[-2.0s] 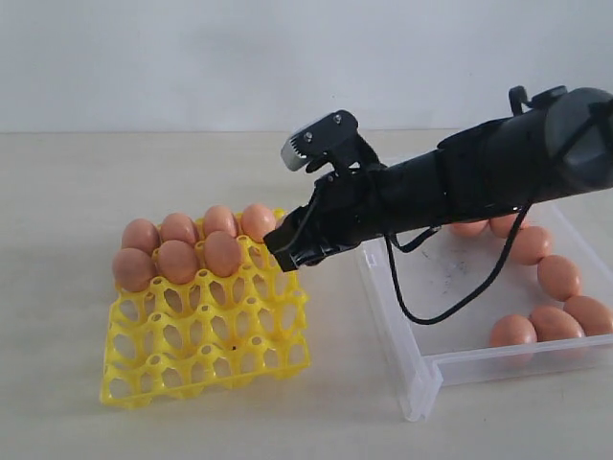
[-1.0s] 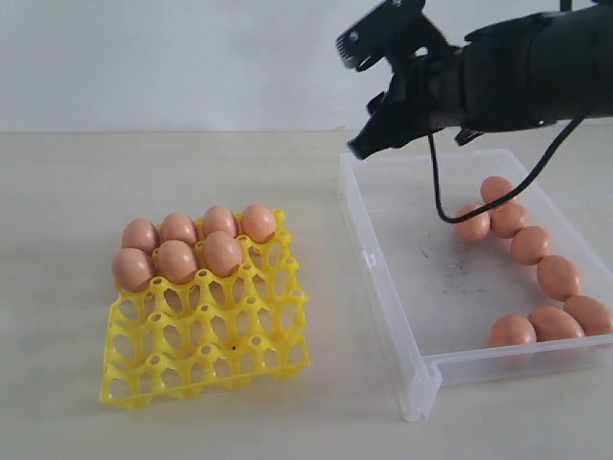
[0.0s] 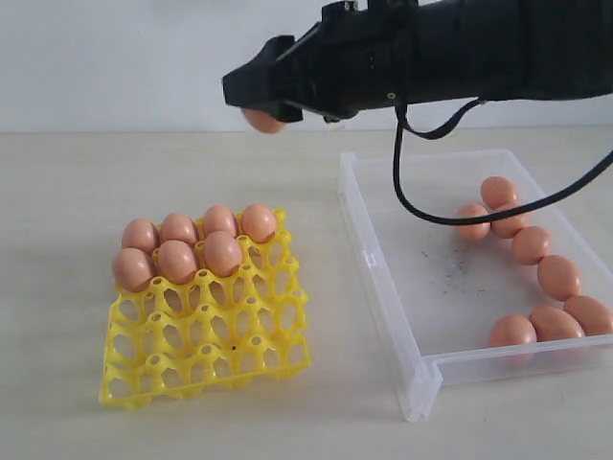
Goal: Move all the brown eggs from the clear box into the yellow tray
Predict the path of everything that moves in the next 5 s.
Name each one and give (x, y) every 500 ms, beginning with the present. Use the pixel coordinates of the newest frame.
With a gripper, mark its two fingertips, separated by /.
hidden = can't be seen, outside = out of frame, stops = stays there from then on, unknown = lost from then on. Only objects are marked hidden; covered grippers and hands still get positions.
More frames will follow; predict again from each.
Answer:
brown egg: (265, 113) hidden hidden (262, 181) (253, 211) (255, 228) (260, 244) (260, 246) (263, 250) stops
robot's right gripper: (232, 86)/(269, 80) (338, 136)/(373, 117) (312, 88)/(349, 70) (253, 164)/(283, 149) (228, 216)/(253, 199) (234, 230)/(259, 211) (240, 249)/(264, 231) (239, 248)/(263, 230) (230, 204)/(263, 184) (362, 121)/(363, 121) (542, 269)/(544, 268)

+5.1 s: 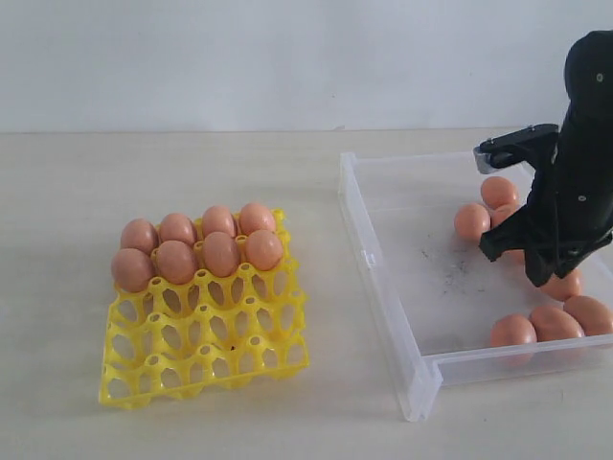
brown egg: (558, 277) (558, 277) (557, 280) (553, 282) (550, 281) (441, 200) (309, 146) (201, 176) (130, 241) (107, 266) (112, 278)
brown egg: (530, 245) (530, 245) hidden hidden hidden (516, 254) (524, 256) (526, 256) (525, 254) (525, 249) (520, 240)
robot's right gripper: (535, 277)/(554, 270) (530, 262)/(573, 243) (531, 288)/(573, 270) (522, 290)/(563, 273) (520, 286)/(554, 272) (444, 210)/(479, 202) (307, 146)/(343, 136) (165, 190)/(200, 171) (96, 264)/(126, 237) (100, 291)/(126, 261) (92, 295)/(114, 260)

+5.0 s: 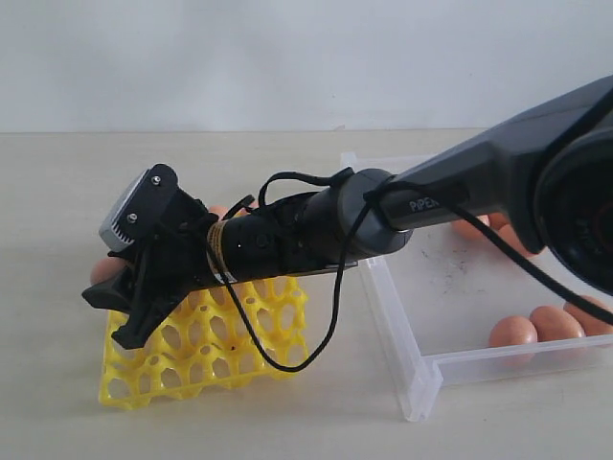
brown egg: (112, 278) (115, 283) (112, 295) (114, 292) (121, 294) hidden (125, 297) stops
robot's right gripper: (92, 295)/(114, 260) (95, 300)/(117, 266) (87, 306)/(109, 273) (90, 306)/(112, 274) (92, 308)/(120, 272) (76, 256)/(111, 223) (97, 150)/(97, 150) (391, 88)/(391, 88) (542, 196)/(542, 196) (524, 292)/(567, 274) (530, 316)/(564, 298)

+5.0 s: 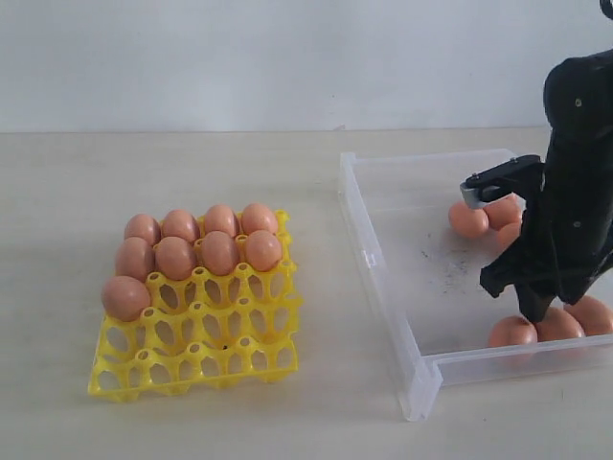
brown egg: (557, 327) (562, 333) (563, 334) (552, 302) (528, 225) (346, 152) (184, 175) (136, 229) (162, 249) (174, 260) (175, 264)
brown egg: (512, 338) (496, 336) (488, 339) (485, 341) (475, 337) (470, 337) stops
robot's right gripper: (530, 316)/(564, 298) (539, 337)/(572, 317) (532, 354)/(574, 327) (536, 348)/(567, 329) (497, 230)/(534, 217) (302, 140)/(337, 122) (154, 189)/(189, 167) (128, 246)/(155, 217) (160, 293)/(182, 264) (156, 285)/(178, 258) (154, 281)/(176, 253)

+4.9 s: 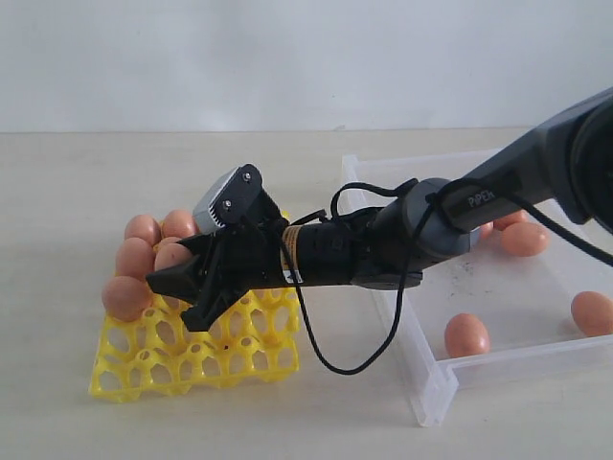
brown egg: (174, 264) (175, 266) (175, 266) (173, 284) stops
robot's right gripper: (154, 280)/(175, 253) (156, 283)/(177, 255) (156, 283)/(177, 255) (156, 285)/(180, 254) (150, 261)/(176, 229) (262, 104)/(262, 104) (500, 149)/(500, 149) (588, 247)/(593, 246) (563, 317)/(611, 301) (568, 328)/outside (562, 330)/(599, 317)

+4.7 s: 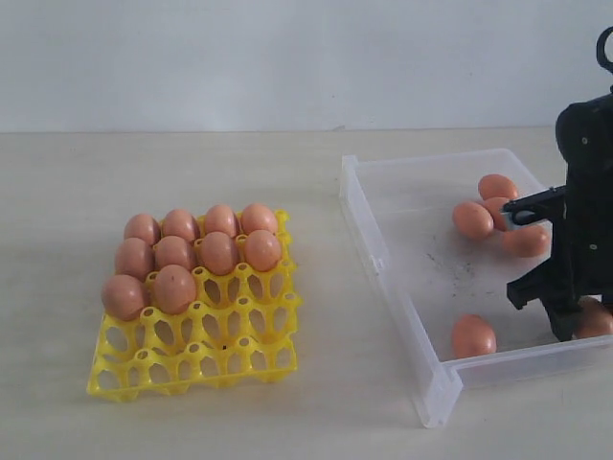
brown egg: (592, 319) hidden hidden (244, 145) (189, 202) (201, 232) (219, 259) (222, 274) (223, 285) stops
brown egg: (473, 338) (481, 339) (488, 340) (495, 343) (501, 346) (502, 337) (503, 328) (512, 292) (522, 270) (526, 264) (526, 262)
brown egg: (525, 240) (530, 247) (535, 254) (538, 254) (538, 255) (539, 255) (539, 256) (540, 254) (540, 249) (539, 244) (539, 242)
robot's right gripper: (563, 337)/(610, 321) (528, 246)/(566, 238) (299, 121)/(334, 104) (210, 177)/(246, 156) (161, 210)/(196, 186) (185, 265)/(215, 239) (197, 274)/(226, 251) (199, 273)/(228, 250) (196, 270)/(232, 242) (248, 161)/(253, 157) (542, 245)/(542, 245)

